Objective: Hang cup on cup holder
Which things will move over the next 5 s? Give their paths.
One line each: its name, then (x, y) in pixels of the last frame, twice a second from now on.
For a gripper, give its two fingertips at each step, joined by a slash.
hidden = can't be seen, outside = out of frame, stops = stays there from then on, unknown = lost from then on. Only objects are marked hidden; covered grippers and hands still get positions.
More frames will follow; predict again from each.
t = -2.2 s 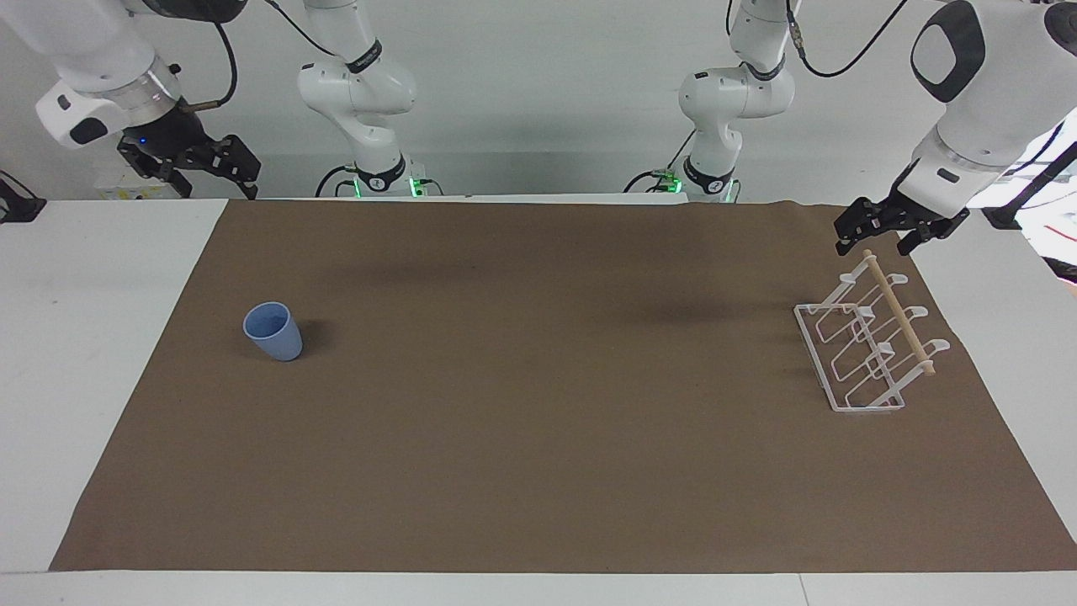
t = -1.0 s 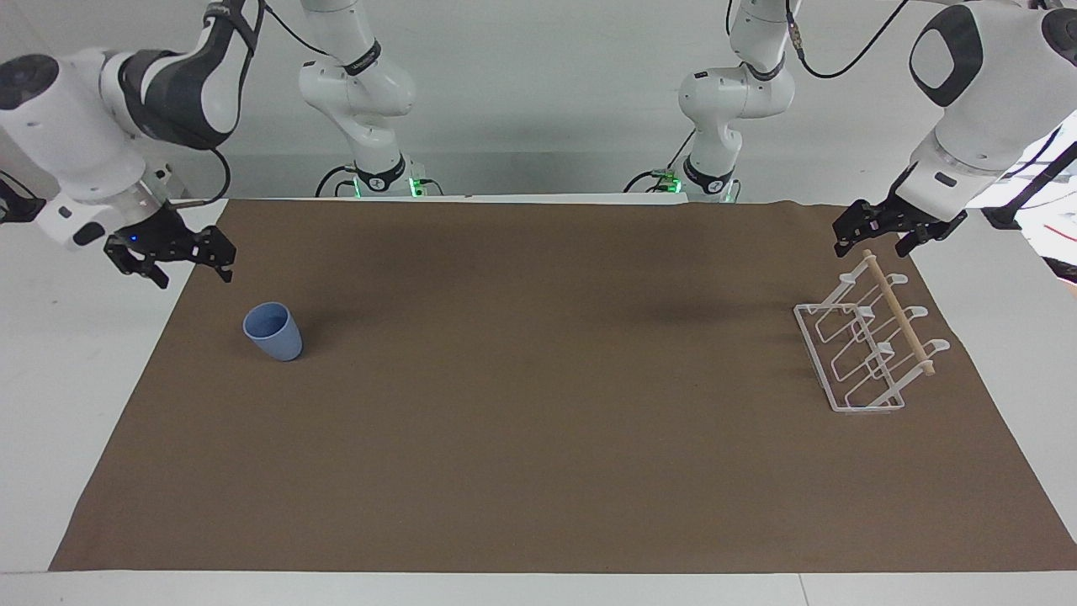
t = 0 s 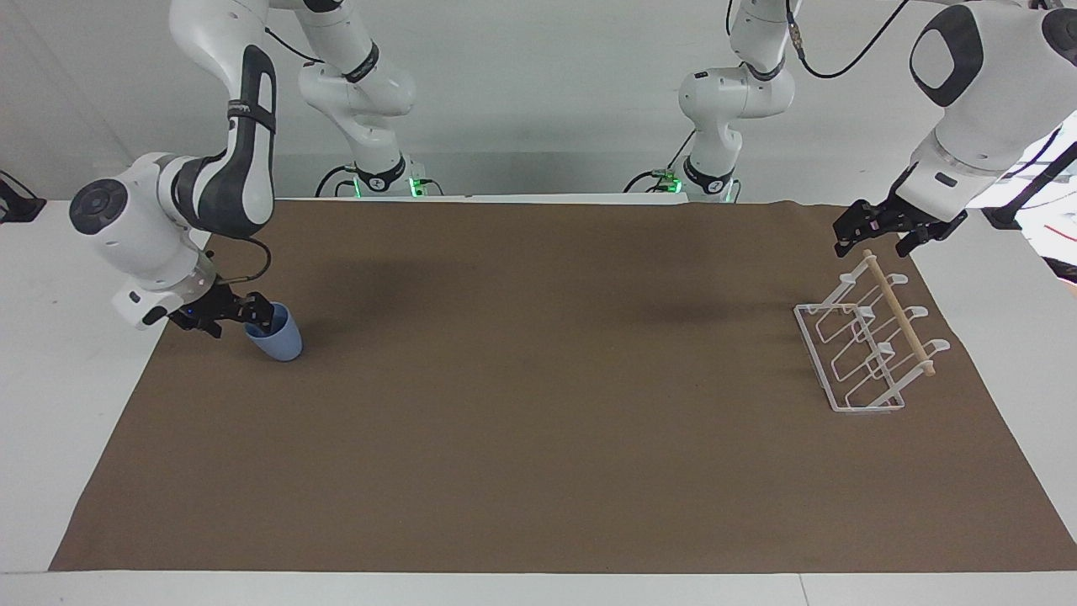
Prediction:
blue cup: (273, 332) (273, 332) (275, 332) (324, 300) (415, 274) (552, 247) (597, 237) (594, 241) (587, 249) stops
robot's left gripper: (843, 250)/(900, 250) (843, 250)/(900, 250) (839, 246)/(895, 245) (830, 241)/(886, 241) (827, 245)/(878, 236) (762, 287)/(790, 257) (701, 295)/(701, 255) (680, 287)/(678, 245) (652, 262)/(651, 218) (595, 256)/(595, 214) (591, 285)/(588, 244)
robot's right gripper: (223, 334)/(269, 330) (238, 336)/(270, 333) (256, 338)/(263, 337) (281, 310)/(284, 309) (428, 284)/(430, 282) (548, 257)/(549, 256) (590, 246)/(591, 245) (585, 251)/(586, 250) (574, 261)/(575, 260) stops

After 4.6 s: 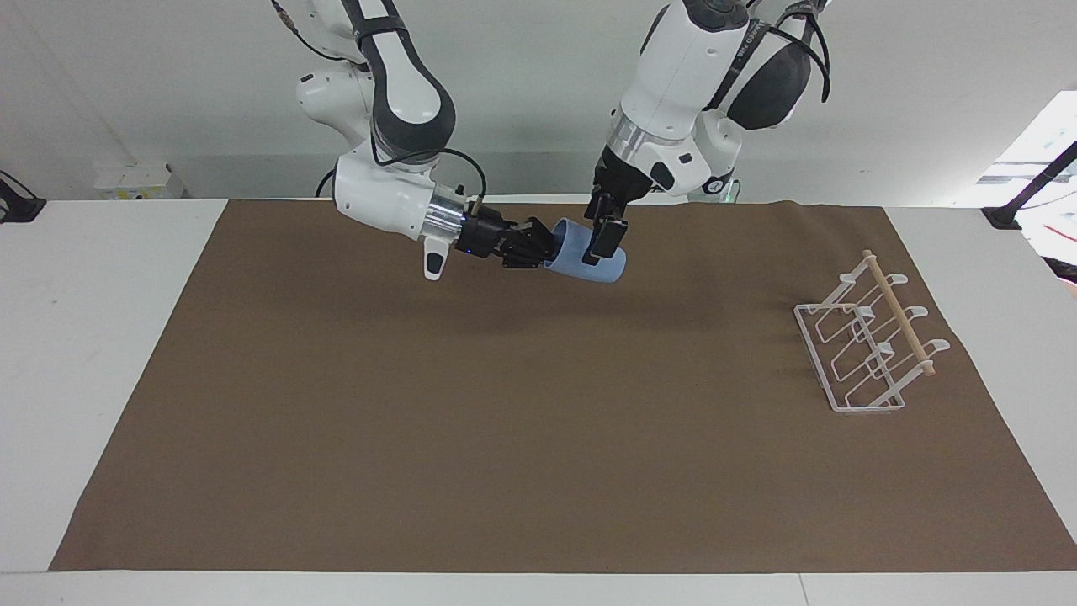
blue cup: (586, 251) (582, 253) (579, 254) (580, 253) (665, 285) (753, 323) (845, 333) (893, 317) (893, 322) (893, 333) (878, 349)
robot's left gripper: (591, 260)/(591, 219) (591, 291)/(588, 250) (587, 289)/(585, 258) (585, 288)/(585, 257) (651, 310)/(647, 278) (764, 355)/(764, 320) (881, 359)/(871, 319) (933, 338)/(917, 299) (929, 340)/(913, 302) (929, 350)/(913, 313) (926, 365)/(908, 317)
robot's right gripper: (572, 262)/(573, 261) (571, 263)/(572, 262) (568, 265)/(569, 265) (565, 267)/(572, 261) (492, 298)/(522, 279) (364, 304)/(402, 290) (242, 242)/(299, 242) (205, 216)/(266, 220) (201, 218)/(261, 222) (189, 215)/(248, 220) (192, 215)/(252, 219)

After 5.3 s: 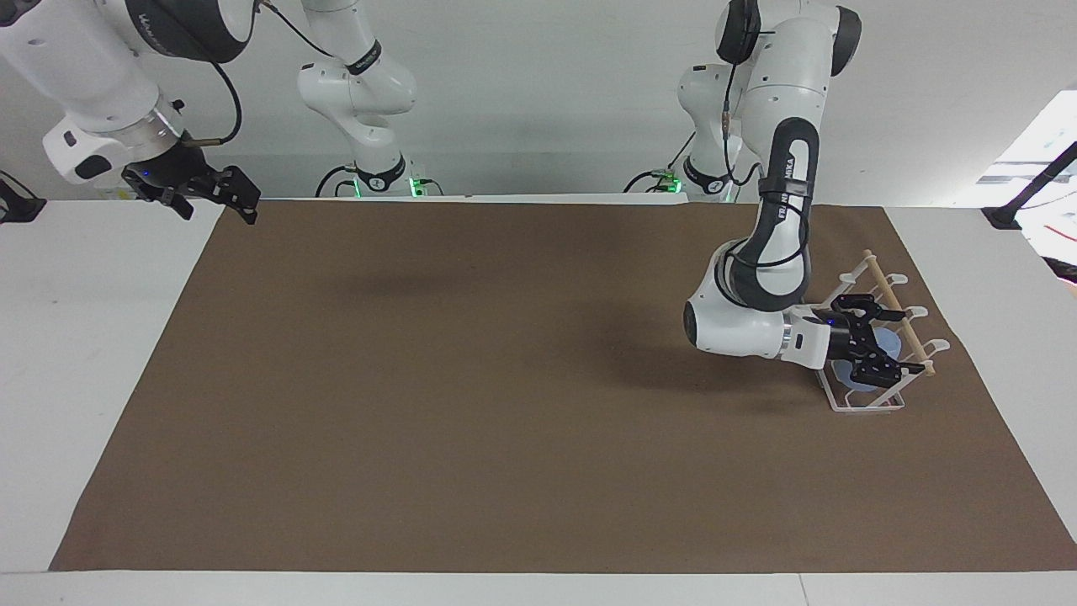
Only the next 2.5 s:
robot's left gripper: (924, 365)/(906, 317) (940, 358)/(927, 303) (970, 287)/(985, 232) (873, 278)/(922, 256) (816, 262)/(872, 259) (800, 251)/(855, 248)

